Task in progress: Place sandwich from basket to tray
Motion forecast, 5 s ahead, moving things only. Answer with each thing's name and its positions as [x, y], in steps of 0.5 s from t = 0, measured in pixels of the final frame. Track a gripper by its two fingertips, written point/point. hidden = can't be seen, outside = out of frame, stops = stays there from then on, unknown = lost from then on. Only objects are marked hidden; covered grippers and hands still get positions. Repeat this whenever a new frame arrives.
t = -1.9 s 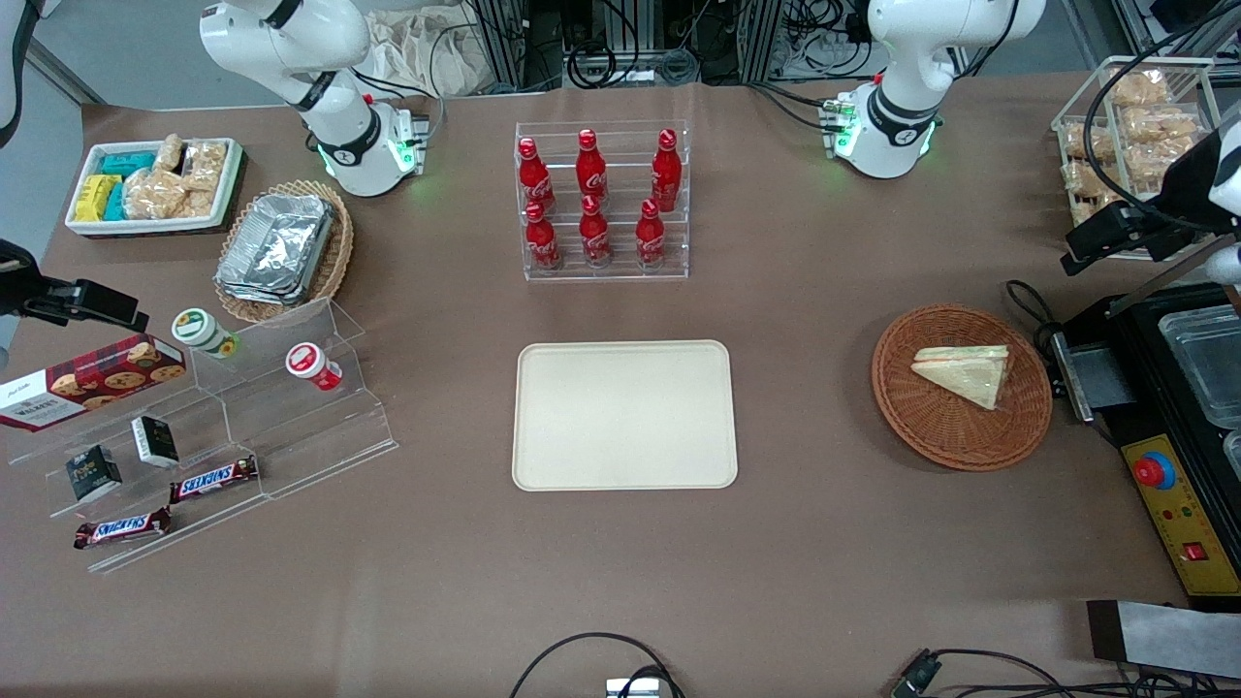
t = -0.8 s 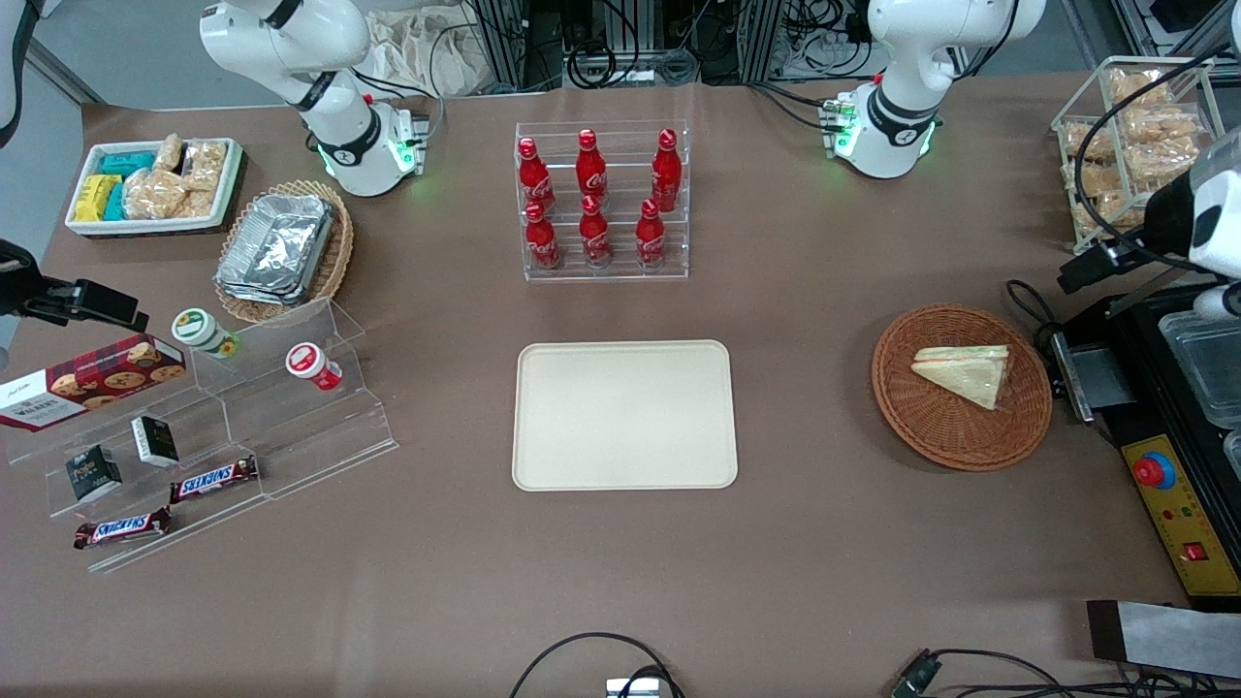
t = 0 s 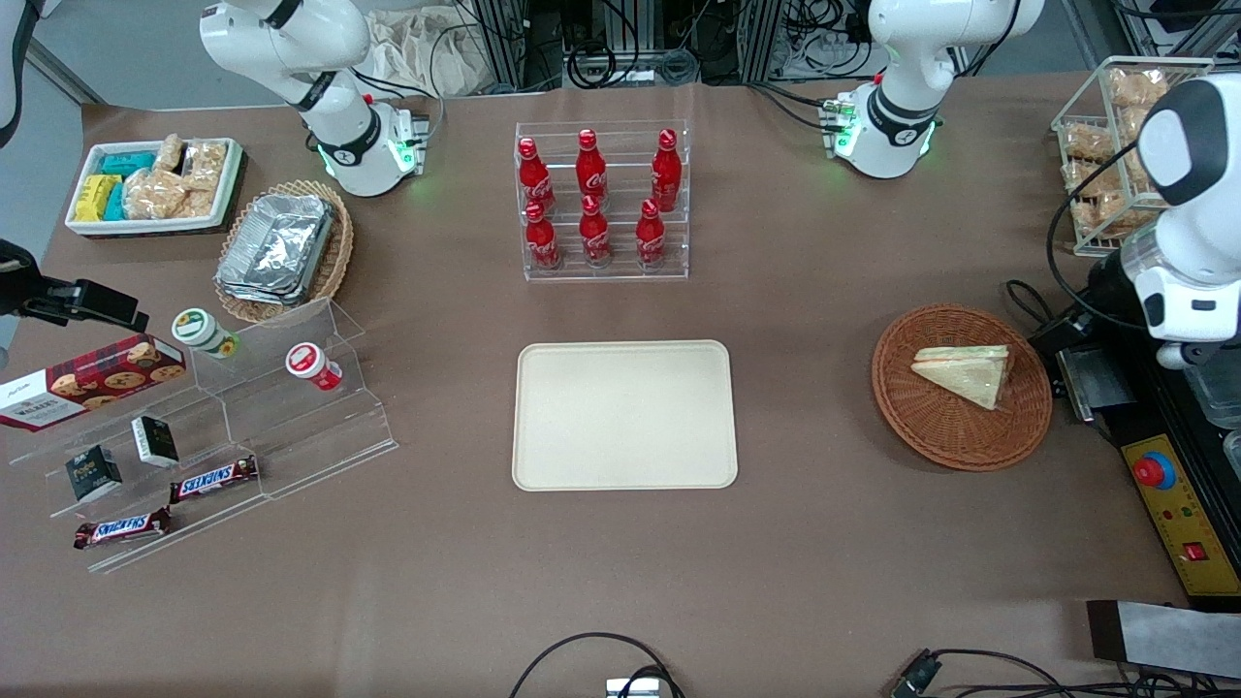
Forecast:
triangular sandwich: [968, 372] [968, 372] [968, 372] [968, 372] [968, 372] [968, 372] [967, 372] [966, 372] [960, 351] [940, 328] [897, 321]
gripper: [1034, 344]/[1074, 303] [1017, 355]/[1044, 314] [999, 358]/[1017, 318] [993, 371]/[1008, 331] [987, 377]/[1000, 338] [980, 381]/[994, 341] [974, 376]/[983, 354] [976, 372]/[980, 364] [977, 352]/[981, 346] [952, 325]/[959, 320] [905, 315]/[914, 311]

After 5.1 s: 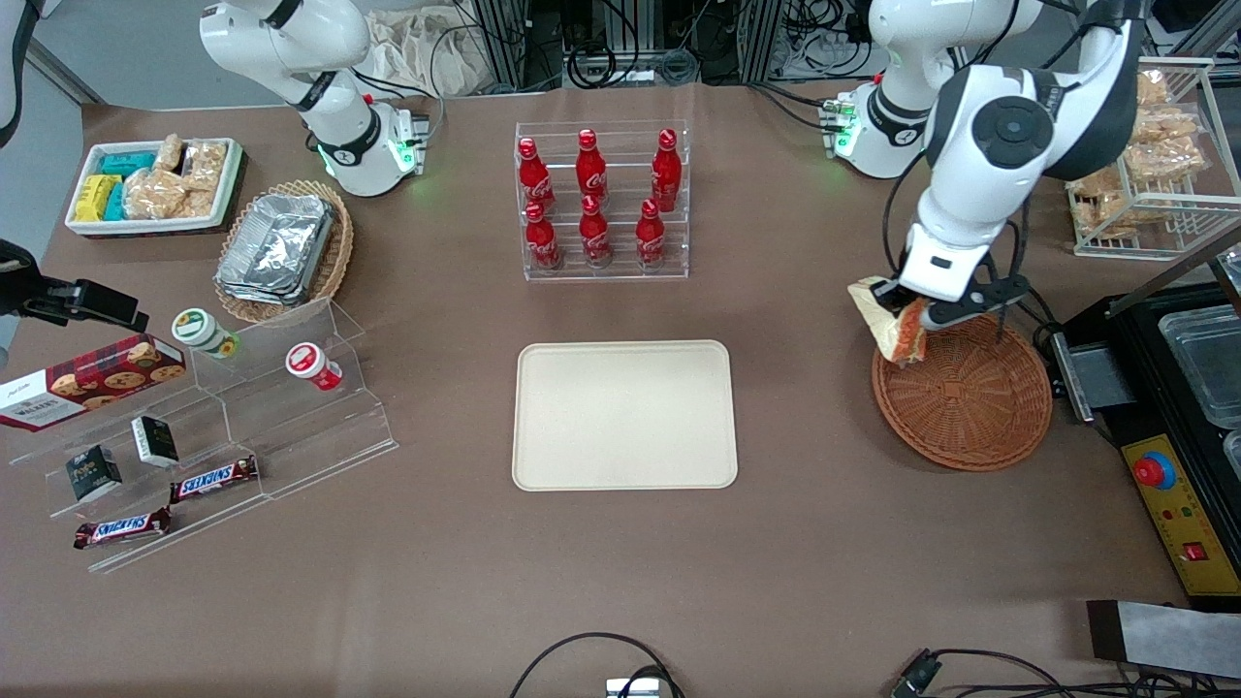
triangular sandwich: [890, 320] [829, 313] [776, 322] [733, 344] [703, 366] [688, 386] [683, 397] stops
gripper: [896, 313]/[905, 309] [831, 298]/[841, 297] [777, 308]/[787, 307] [726, 336]/[736, 336] [700, 357]/[709, 356] [685, 380]/[694, 379] [678, 393]/[687, 393] [668, 395]/[694, 393] [668, 394]/[710, 390] [691, 407]/[738, 399] [722, 430]/[772, 414]

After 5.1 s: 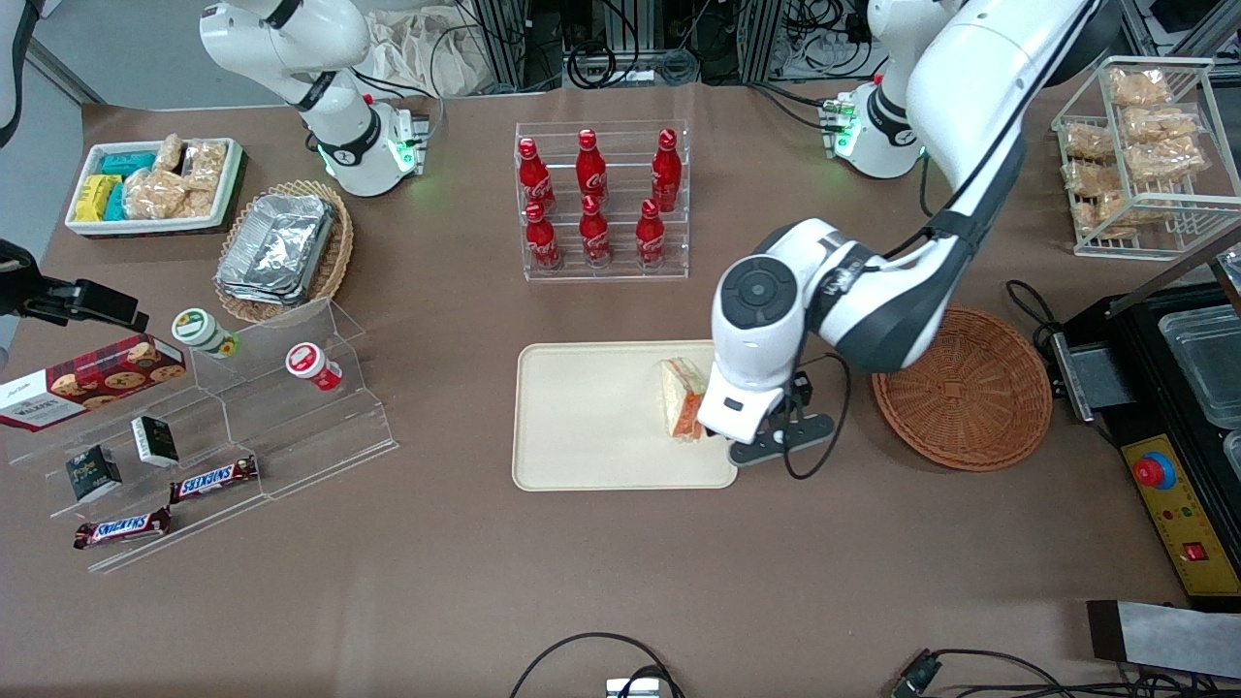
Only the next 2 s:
gripper: [730, 434]/[781, 417] [819, 459]/[876, 425] [865, 451]/[923, 416] [959, 406]/[1026, 378] [1014, 346]/[1089, 326]

